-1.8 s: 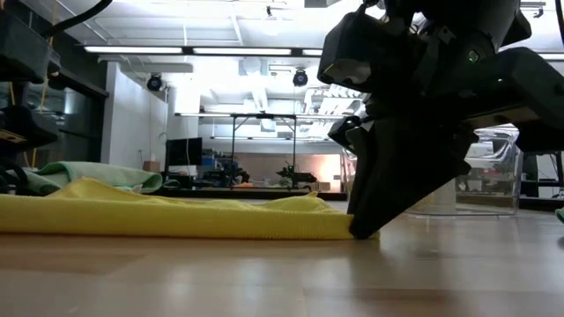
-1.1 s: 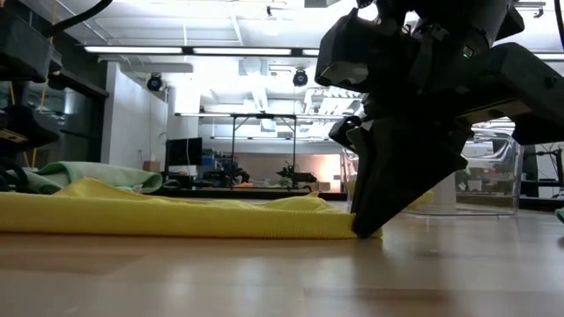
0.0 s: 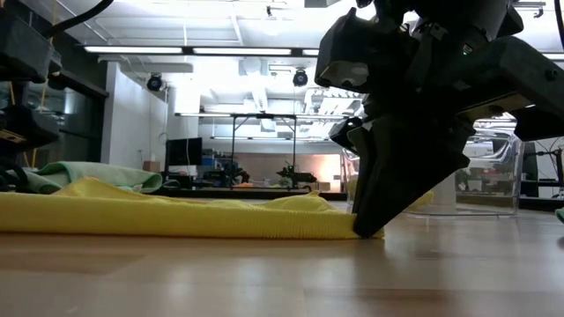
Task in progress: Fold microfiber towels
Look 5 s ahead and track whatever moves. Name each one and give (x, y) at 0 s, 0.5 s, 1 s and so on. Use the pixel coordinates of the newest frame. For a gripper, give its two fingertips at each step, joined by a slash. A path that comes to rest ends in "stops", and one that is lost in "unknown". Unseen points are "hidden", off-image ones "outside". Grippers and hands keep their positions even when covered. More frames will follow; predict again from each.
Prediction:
yellow microfiber towel: (167, 213) (170, 212) (179, 207) (181, 191) (180, 180) (178, 179) (177, 179) (173, 179) (169, 179) (167, 180) (167, 191)
robot's left gripper: outside outside outside outside outside outside outside (13, 122)/(13, 122) (24, 128)/(24, 128) (32, 134)/(32, 134) (48, 160)/(48, 160)
robot's right gripper: (363, 236)/(363, 236) (365, 232)/(365, 232) (378, 223)/(378, 223) (396, 142)/(396, 142) (359, 145)/(359, 145) (340, 141)/(340, 141) (335, 128)/(335, 128) (314, 140)/(314, 140) (305, 145)/(305, 145) (298, 149)/(298, 149) (312, 170)/(312, 170)

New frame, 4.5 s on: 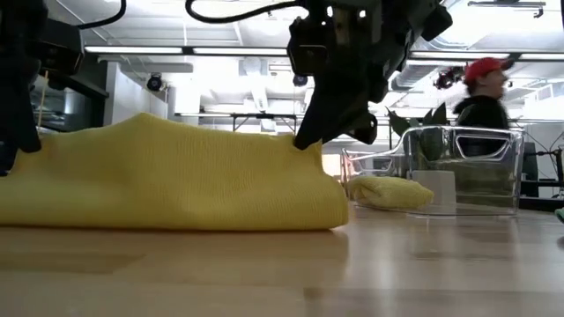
yellow microfiber towel: (167, 180) (167, 191) (166, 198) (165, 200) (167, 201) (169, 203) (172, 204) (174, 204) (174, 204) (174, 204) (191, 205)
robot's left gripper: (32, 134)/(32, 134) (48, 160)/(48, 160) (40, 186)/(40, 186) (39, 186)/(39, 186) (22, 189)/(28, 189) (16, 156)/(26, 154) (53, 120)/(61, 109) (96, 73)/(83, 52) (91, 142)/(62, 139) (95, 177)/(63, 185) (122, 178)/(92, 190)
robot's right gripper: (298, 149)/(298, 149) (312, 170)/(312, 170) (307, 170)/(307, 170) (304, 186)/(304, 186) (306, 188)/(309, 189) (295, 175)/(318, 184) (289, 151)/(313, 163) (264, 80)/(282, 99) (270, 87)/(282, 106) (280, 145)/(289, 158) (294, 191)/(302, 199)

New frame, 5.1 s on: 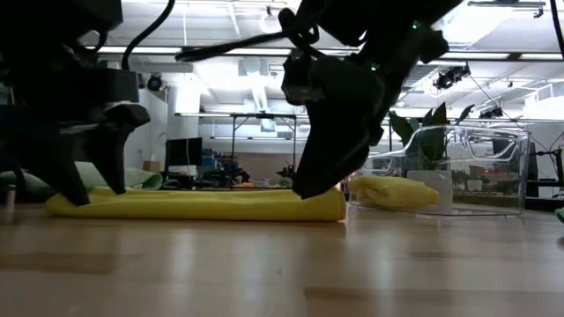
yellow microfiber towel: (195, 205) (181, 206) (181, 206) (181, 206) (181, 206) (181, 206) (180, 206) (179, 207) (174, 198) (169, 189) (167, 186)
robot's left gripper: (117, 181)/(86, 191) (99, 149)/(63, 150) (115, 103)/(98, 96) (81, 141)/(42, 139) (58, 201)/(8, 213) (53, 202)/(2, 212) (42, 205)/outside (33, 206)/(7, 212) (0, 202)/outside outside outside
robot's right gripper: (296, 192)/(305, 201) (293, 162)/(301, 172) (278, 135)/(287, 146) (294, 173)/(295, 178) (309, 191)/(301, 193) (331, 221)/(317, 217) (330, 227)/(325, 223) (329, 225)/(328, 225) (334, 220)/(334, 220) (334, 175)/(334, 175) (314, 166)/(314, 166)

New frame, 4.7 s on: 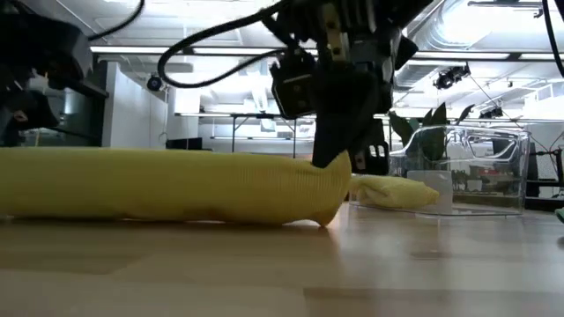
yellow microfiber towel: (167, 186) (169, 187) (177, 189) (181, 196) (194, 190) (206, 184) (218, 179) (203, 188) (188, 200) (178, 207) (172, 208)
robot's right gripper: (324, 171)/(324, 171) (328, 160)/(328, 160) (370, 137)/(370, 137) (363, 176)/(363, 176) (418, 148)/(418, 148) (384, 178)/(384, 178) (427, 174)/(427, 174) (420, 146)/(420, 146) (386, 181)/(386, 181) (365, 203)/(365, 203) (361, 196)/(361, 196)

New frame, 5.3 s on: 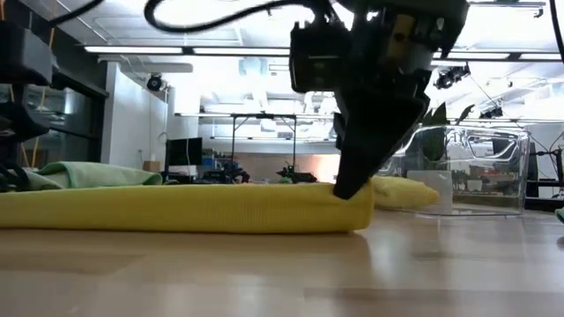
yellow microfiber towel: (169, 209) (176, 201) (179, 194) (165, 210) (155, 223) (160, 223) stops
robot's left gripper: outside outside outside outside outside outside outside outside (7, 147)/outside outside outside
robot's right gripper: (350, 201)/(350, 201) (367, 186)/(367, 186) (368, 173)/(368, 173) (370, 183)/(368, 184) (365, 127)/(337, 155) (246, 177)/(246, 179) (260, 228)/(260, 228) (265, 231)/(265, 231) (264, 230)/(264, 230) (266, 231)/(266, 231) (270, 233)/(270, 233)

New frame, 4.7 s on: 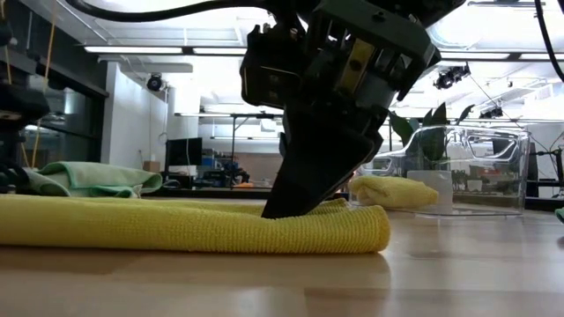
yellow microfiber towel: (163, 225) (163, 225) (163, 225) (163, 225) (156, 225) (149, 225) (142, 225) (148, 222) (162, 218) (179, 206) (197, 193)
robot's right gripper: (268, 232)/(268, 232) (270, 233)/(270, 233) (270, 233)/(270, 233) (272, 234)/(272, 234) (272, 235)/(272, 235) (287, 228)/(287, 228) (306, 138)/(306, 138) (321, 152)/(295, 161) (360, 231)/(306, 218) (370, 249)/(367, 248) (444, 208)/(444, 209)

